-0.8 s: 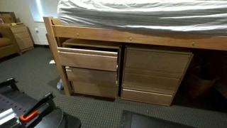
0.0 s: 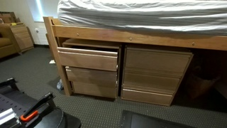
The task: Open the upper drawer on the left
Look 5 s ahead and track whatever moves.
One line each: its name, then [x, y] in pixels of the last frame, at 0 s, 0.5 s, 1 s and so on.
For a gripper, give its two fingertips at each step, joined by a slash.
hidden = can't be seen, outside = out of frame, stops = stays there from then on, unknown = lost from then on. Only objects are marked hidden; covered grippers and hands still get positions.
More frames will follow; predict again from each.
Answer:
gripper: outside [10, 25]/[18, 24] [13, 38]/[25, 34] [28, 46]/[38, 39] [32, 46]/[42, 39] [41, 58]/[50, 51] [63, 61]/[69, 52] [62, 59]/[67, 51] [59, 46]/[62, 38] [59, 42]/[60, 33] [59, 51]/[63, 43]

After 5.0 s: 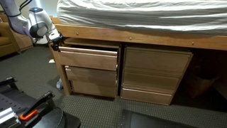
gripper: [59, 51]/[63, 43] [62, 54]/[66, 46] [64, 55]/[68, 47] [65, 45]/[66, 37] [66, 47]/[68, 39] [68, 50]/[70, 42] [64, 49]/[67, 41] [66, 49]/[69, 42] [64, 56]/[68, 49] [63, 58]/[66, 51] [57, 53]/[61, 49]

